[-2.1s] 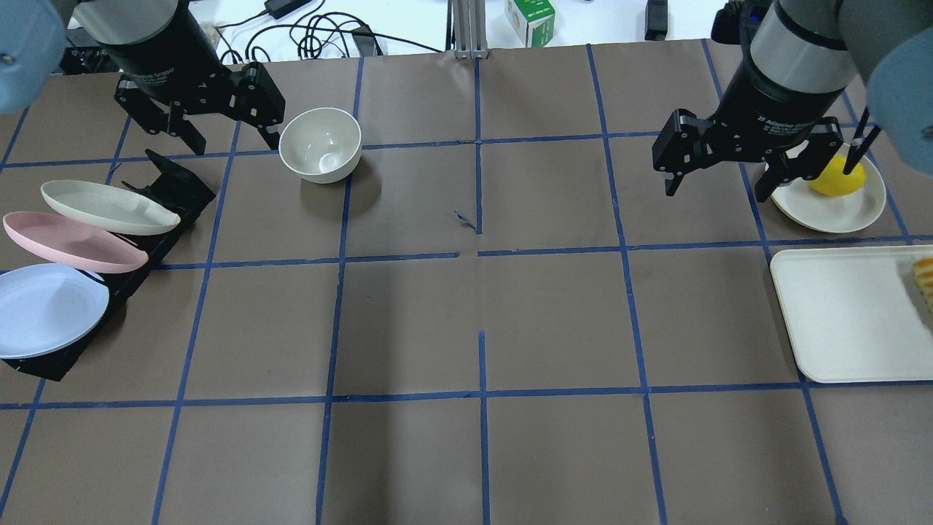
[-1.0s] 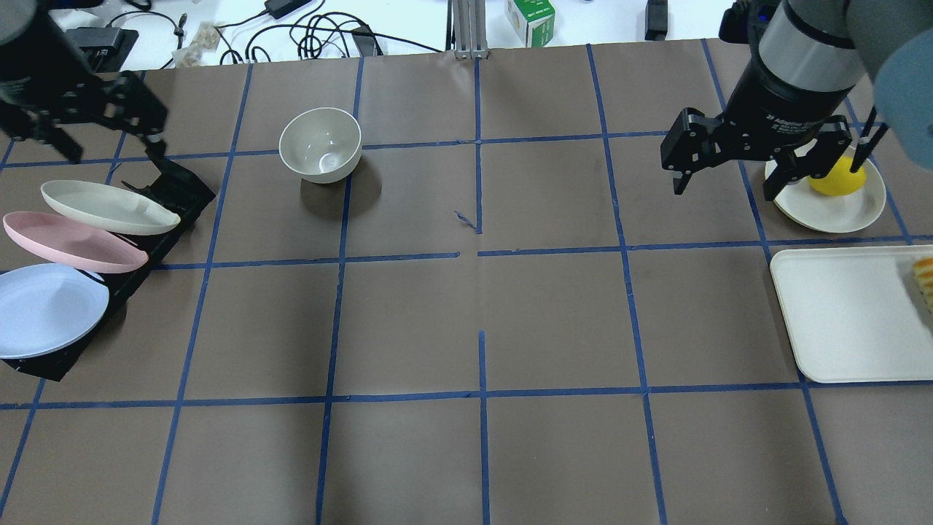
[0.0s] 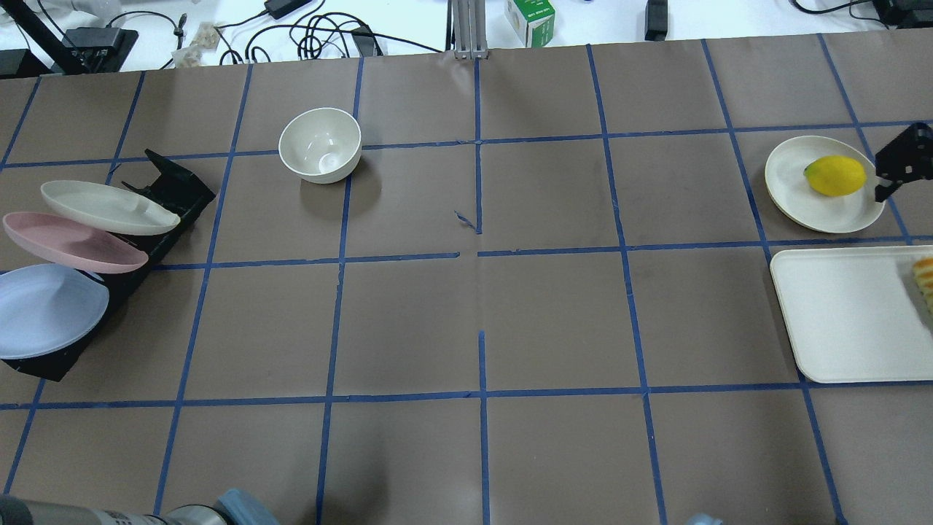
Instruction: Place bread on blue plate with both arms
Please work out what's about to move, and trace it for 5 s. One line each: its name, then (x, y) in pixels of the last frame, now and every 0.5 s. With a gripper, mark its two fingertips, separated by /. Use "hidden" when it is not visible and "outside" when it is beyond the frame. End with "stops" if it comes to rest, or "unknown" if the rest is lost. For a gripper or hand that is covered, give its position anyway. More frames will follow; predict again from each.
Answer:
blue plate: (42, 311) (42, 311) (42, 311) (42, 311) (42, 311) (42, 311) (47, 311) (46, 302) (33, 298) (8, 291) (18, 276)
golden ridged bread: (930, 286) (930, 286) (930, 286) (930, 286) (931, 285) (931, 284) hidden (909, 243) (822, 217) (760, 200) (723, 200)
robot's right gripper: (918, 214)/outside outside outside (925, 284)/outside (925, 288)/outside outside outside (903, 228)/(910, 227) (814, 196)/(820, 196) (754, 180)/(761, 180) (715, 180)/(722, 181)

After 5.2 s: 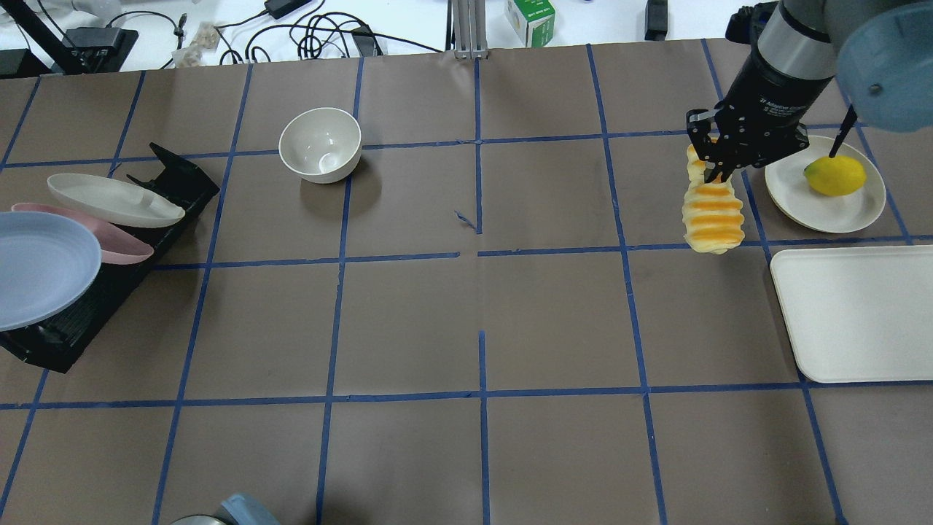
blue plate: (22, 271) (193, 247) (367, 241) (412, 255) (457, 269) (478, 276) stops
golden ridged bread: (711, 200) (689, 201) (664, 200) (613, 213) (562, 226) (521, 244) (493, 261) (477, 276) stops
robot's left gripper: outside (146, 246)/(146, 246) (335, 246)/(335, 246) (415, 263)/(415, 263) (422, 266)/(428, 265) (361, 226)/(410, 218) (257, 186)/(323, 184) (201, 169)/(277, 171) (213, 155)/(288, 154) stops
robot's right gripper: (708, 180)/(715, 181) (689, 183)/(695, 184) (650, 176)/(657, 177) (604, 183)/(610, 184) (557, 196)/(563, 197) (515, 217)/(521, 217) (486, 238)/(491, 238) (471, 254)/(476, 254) (461, 259)/(491, 262) (462, 247)/(517, 252) (558, 206)/(621, 214)

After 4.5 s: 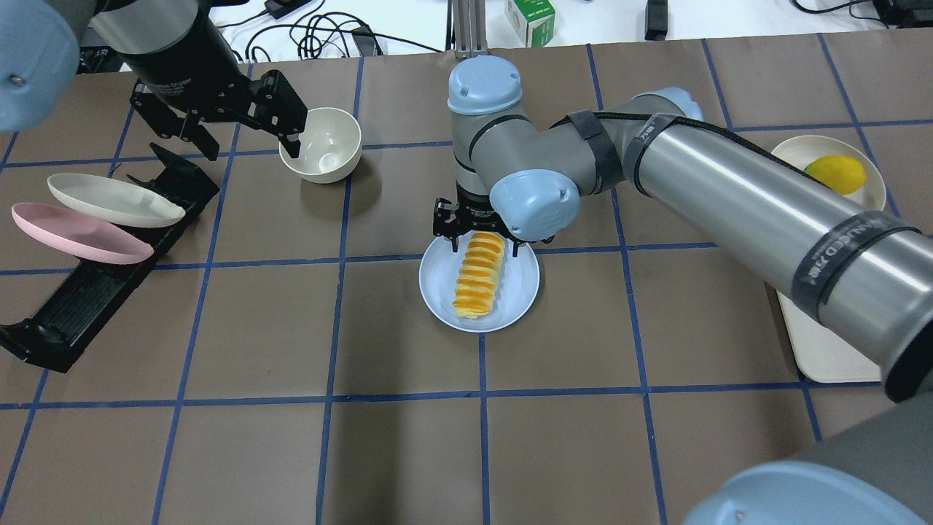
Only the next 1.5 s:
robot's right gripper: (459, 248)/(513, 253) (549, 209)/(611, 217) (634, 181)/(704, 188) (660, 168)/(735, 173)

